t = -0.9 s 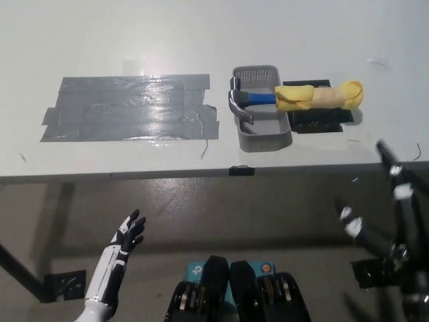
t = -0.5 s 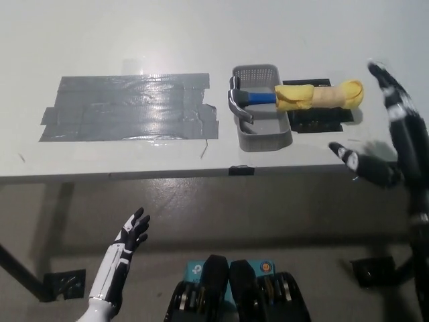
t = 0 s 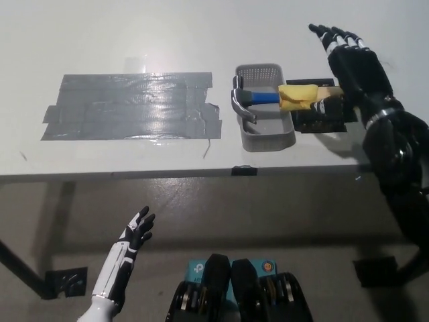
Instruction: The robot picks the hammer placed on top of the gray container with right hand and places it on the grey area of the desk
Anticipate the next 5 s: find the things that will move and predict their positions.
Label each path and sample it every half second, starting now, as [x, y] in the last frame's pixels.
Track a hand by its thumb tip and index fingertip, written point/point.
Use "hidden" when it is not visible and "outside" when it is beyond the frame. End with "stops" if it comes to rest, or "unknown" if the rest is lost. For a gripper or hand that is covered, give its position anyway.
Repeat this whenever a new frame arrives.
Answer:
hammer with yellow-wrapped handle: [296, 98] [296, 98] [296, 98] [296, 98] [296, 98] [285, 86] [291, 74] [296, 54] [273, 23] [211, 43] [170, 70]
left robot hand: [151, 234]/[147, 207] [152, 231]/[149, 205] [154, 229]/[150, 202] [154, 228]/[151, 201] [154, 226]/[150, 199] [152, 224]/[149, 196] [153, 221]/[149, 193] [156, 219]/[149, 190] [158, 220]/[149, 187] [163, 218]/[155, 185] [170, 217]/[161, 182]
right robot hand: [312, 107]/[310, 26] [315, 115]/[308, 57] [302, 113]/[296, 50] [301, 120]/[297, 58] [302, 113]/[300, 52] [291, 99]/[289, 66] [297, 89]/[296, 56] [300, 70]/[306, 17] [278, 42]/[295, 0] [219, 59]/[218, 12] [179, 84]/[169, 33]

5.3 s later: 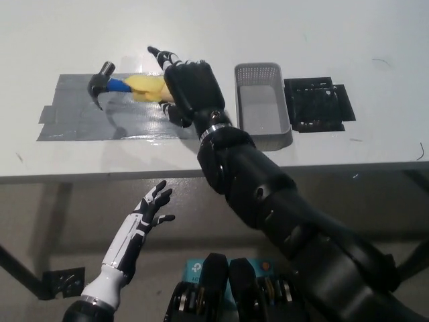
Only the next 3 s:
hammer with yellow-wrapped handle: [151, 89] [166, 114] [170, 121] stops
left robot hand: [174, 217]/[165, 181] [176, 218]/[167, 182] [178, 220]/[168, 182] [176, 219]/[167, 183] [172, 217]/[166, 185] [166, 216]/[162, 187] [157, 226]/[154, 198]
right robot hand: [161, 101]/[149, 48] [164, 129]/[162, 84] [161, 127]/[165, 62] [148, 89]/[168, 25] [202, 87]/[234, 15] [278, 155]/[321, 66] [295, 225]/[337, 148]

